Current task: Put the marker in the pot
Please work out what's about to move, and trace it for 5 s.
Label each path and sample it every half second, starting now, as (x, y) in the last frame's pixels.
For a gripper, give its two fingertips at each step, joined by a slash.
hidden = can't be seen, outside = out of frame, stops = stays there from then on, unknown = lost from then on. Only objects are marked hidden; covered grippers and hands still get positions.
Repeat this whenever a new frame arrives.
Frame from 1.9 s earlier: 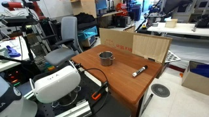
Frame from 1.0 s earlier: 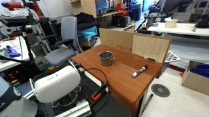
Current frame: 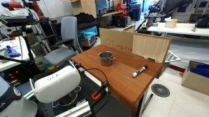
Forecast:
gripper: outside outside outside (136, 6)/(118, 2) (147, 22)/(129, 17) (155, 35)/(138, 29) (157, 49)/(142, 41) (157, 63)/(143, 55) (159, 73)/(144, 65) (157, 75)/(142, 68) (155, 75)/(144, 70)

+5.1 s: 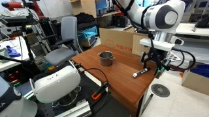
black and white marker: (142, 72) (142, 71) (143, 69) (143, 68) (135, 65) (125, 62) (115, 60) (111, 56) (108, 54) (106, 51) (104, 47)
gripper: (155, 75)/(145, 70) (155, 75)/(151, 73) (155, 75)/(151, 73) (149, 65)/(145, 64) (144, 60)/(140, 59) (130, 59)/(126, 58) (119, 55)/(116, 54) (114, 50)/(111, 49) (111, 47)/(108, 46) (109, 44)/(106, 43) (106, 40)/(103, 39)

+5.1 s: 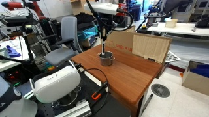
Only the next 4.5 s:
black and white marker: (104, 46) (105, 45) (108, 47) (110, 51) (107, 56) (105, 59) stops
gripper: (106, 39)/(102, 39) (107, 39)/(103, 38) (111, 41)/(107, 40) (113, 44)/(110, 43) (116, 44)/(108, 41) (119, 43)/(107, 40) (118, 43)/(106, 39) (118, 39)/(106, 35) stops

